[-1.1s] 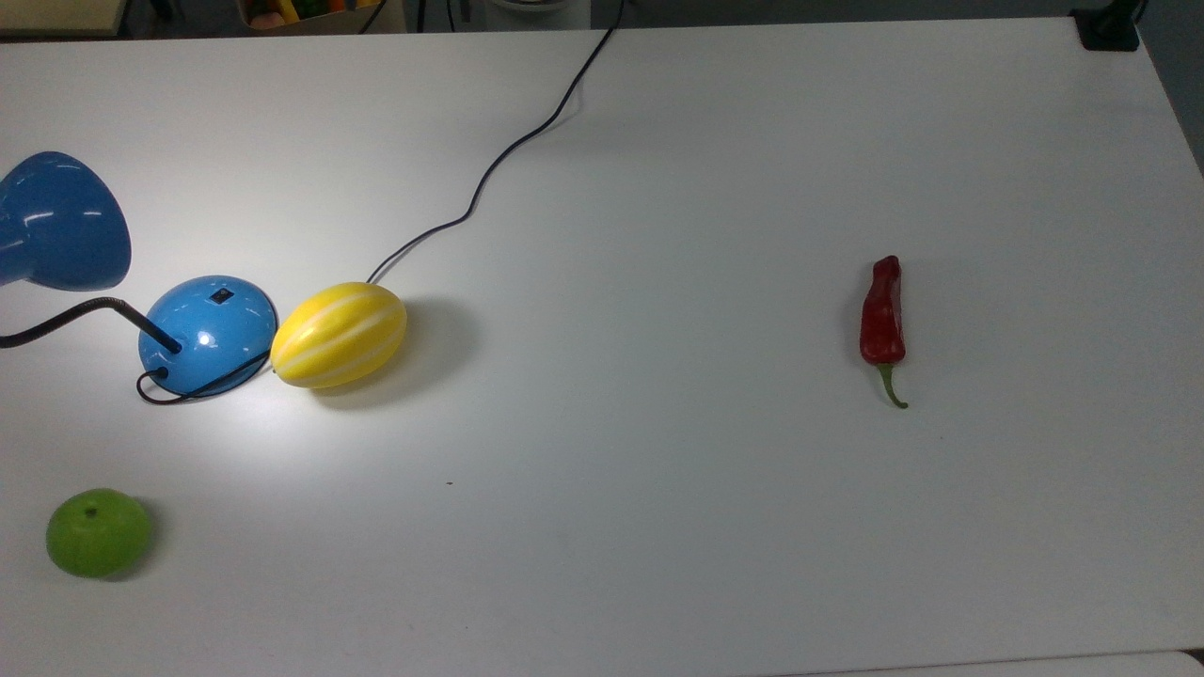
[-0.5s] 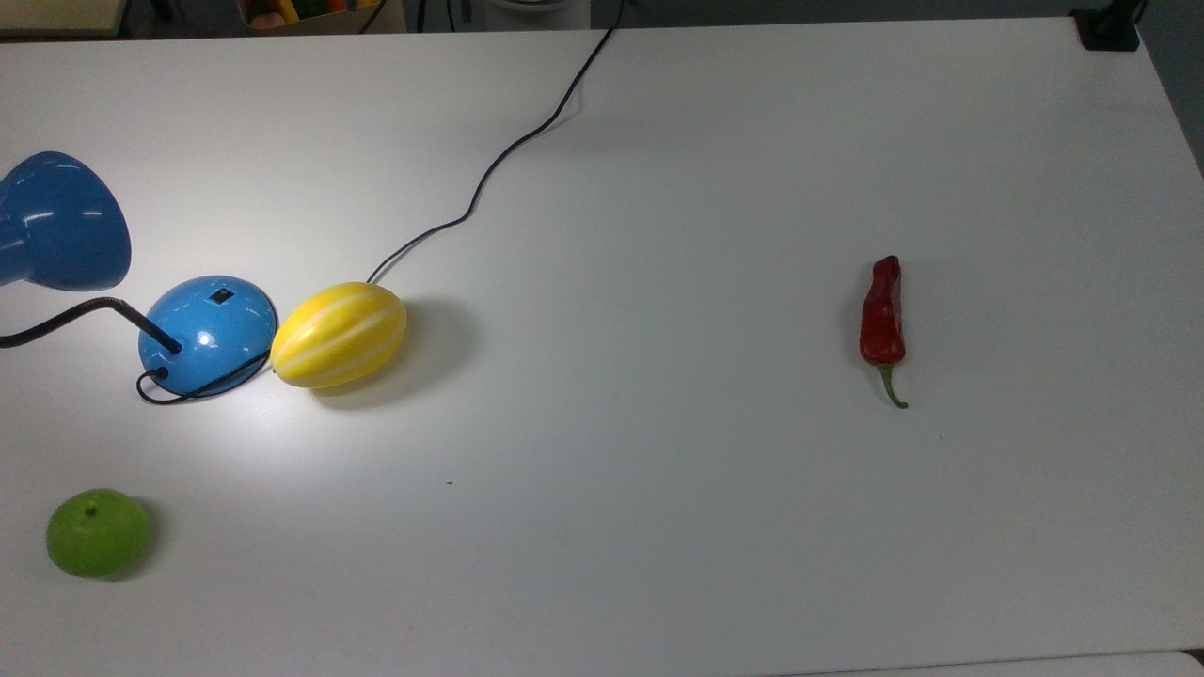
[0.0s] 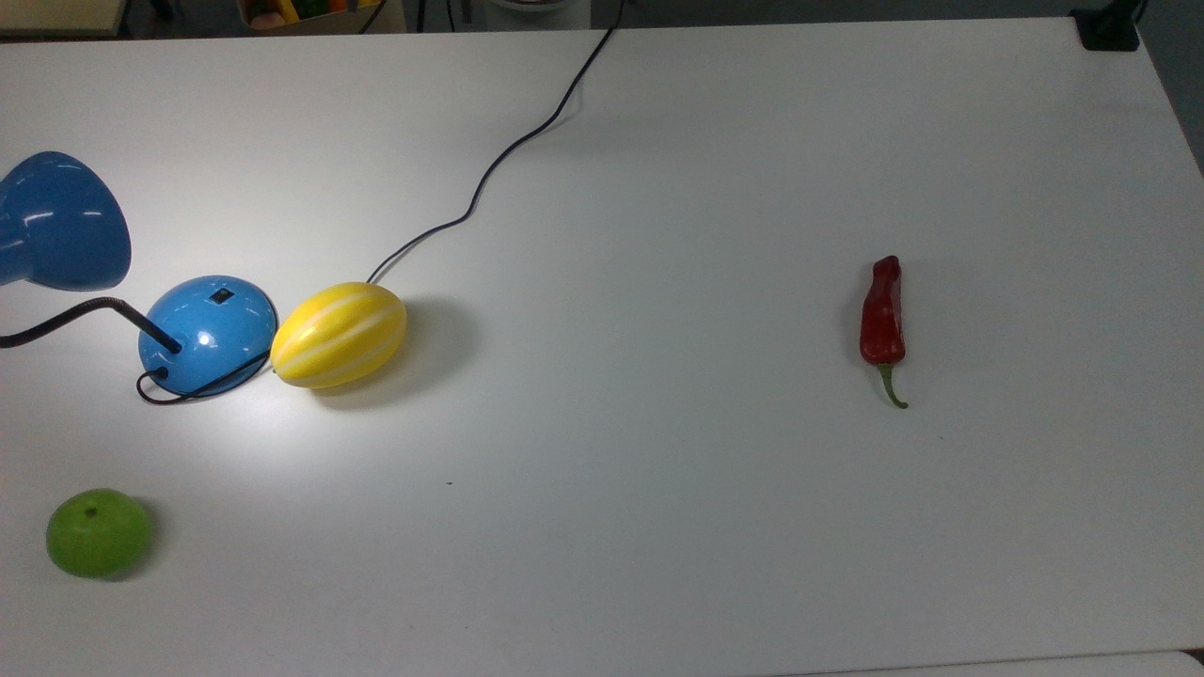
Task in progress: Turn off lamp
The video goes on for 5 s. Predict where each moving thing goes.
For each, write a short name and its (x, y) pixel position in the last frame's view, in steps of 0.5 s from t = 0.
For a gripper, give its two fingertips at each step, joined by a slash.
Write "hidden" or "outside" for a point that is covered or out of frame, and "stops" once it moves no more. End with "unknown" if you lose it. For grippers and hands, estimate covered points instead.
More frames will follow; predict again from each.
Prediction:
gripper: (357, 5)/(463, 13) (361, 7)/(460, 15) (401, 21)/(424, 22) (405, 24)/(406, 24) (358, 111)/(359, 111) (295, 193)/(296, 193) (263, 254)/(263, 254) (235, 279)/(235, 279) (229, 289)/(229, 289) stops

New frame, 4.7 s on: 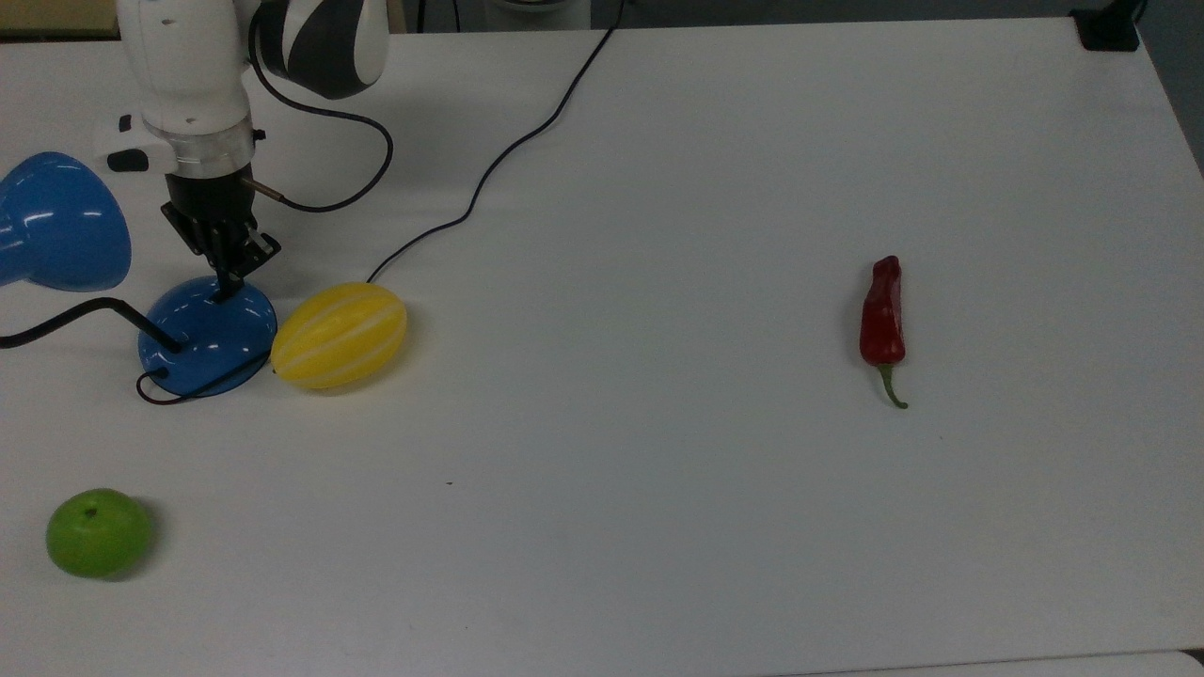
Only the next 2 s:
gripper: (232, 291)/(233, 292) (234, 291)/(234, 291) (285, 266)/(285, 267) (434, 194)/(435, 194) (505, 86)/(506, 86)

